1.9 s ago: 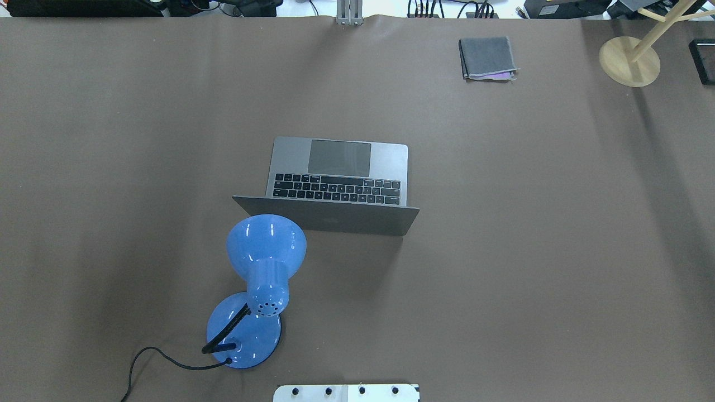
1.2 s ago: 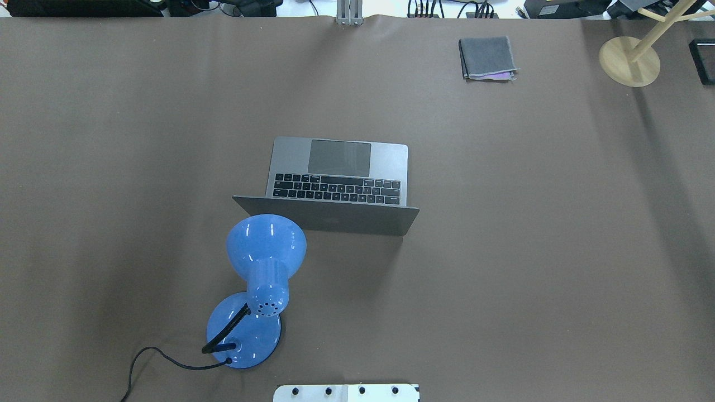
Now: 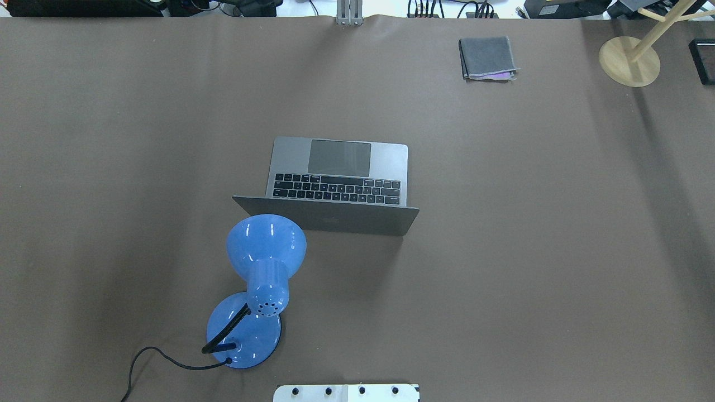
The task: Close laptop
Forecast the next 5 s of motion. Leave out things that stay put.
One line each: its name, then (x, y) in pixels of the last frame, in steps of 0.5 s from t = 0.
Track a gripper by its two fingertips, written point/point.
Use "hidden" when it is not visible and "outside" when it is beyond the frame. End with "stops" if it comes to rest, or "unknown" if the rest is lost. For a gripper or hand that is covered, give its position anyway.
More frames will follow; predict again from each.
robot's left gripper: outside outside outside outside outside outside outside (32, 106)/(58, 104) (112, 140)/(112, 140) (165, 192)/(165, 192) (183, 215)/(183, 215)
robot's right gripper: outside outside outside outside outside outside (705, 104)/outside (609, 131)/(639, 135) (563, 183)/(563, 183) (507, 235)/(507, 235) (458, 268)/(458, 268)

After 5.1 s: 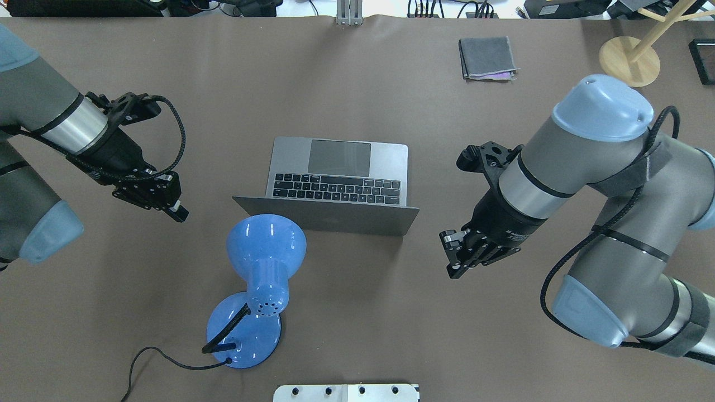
robot's left gripper: (185, 217)/(185, 217) (206, 226)/(206, 226) (224, 236)/(224, 236) (237, 237)/(237, 237) (251, 233)/(251, 233) (263, 209)/(263, 209) (267, 161)/(267, 161) (271, 146)/(271, 146) (285, 148)/(285, 148) (295, 154)/(295, 154) (298, 154)/(298, 154)
robot's right gripper: (452, 273)/(452, 273) (422, 278)/(422, 278) (407, 256)/(407, 256) (392, 235)/(392, 235) (392, 227)/(392, 227) (392, 217)/(392, 217) (389, 190)/(389, 190) (383, 159)/(383, 159) (384, 150)/(384, 150) (378, 151)/(378, 151) (375, 145)/(375, 145)

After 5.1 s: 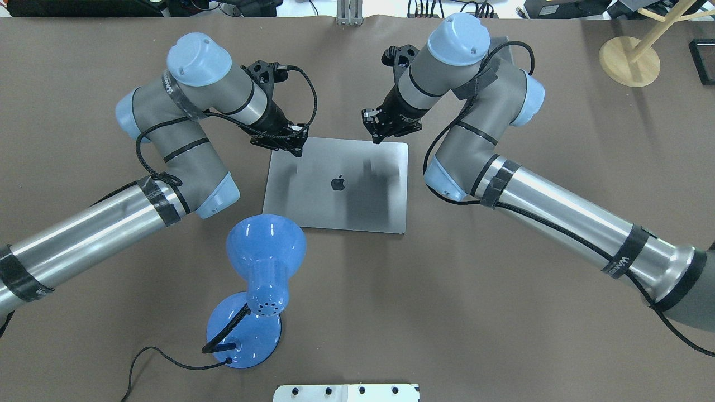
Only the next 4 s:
robot's left gripper: (298, 152)/(298, 152) (257, 125)/(278, 123) (157, 93)/(195, 85) (43, 110)/(84, 103) outside outside outside outside outside
robot's right gripper: (375, 140)/(375, 140) (394, 108)/(395, 108) (474, 77)/(502, 85) (600, 89)/(638, 87) outside outside outside outside outside

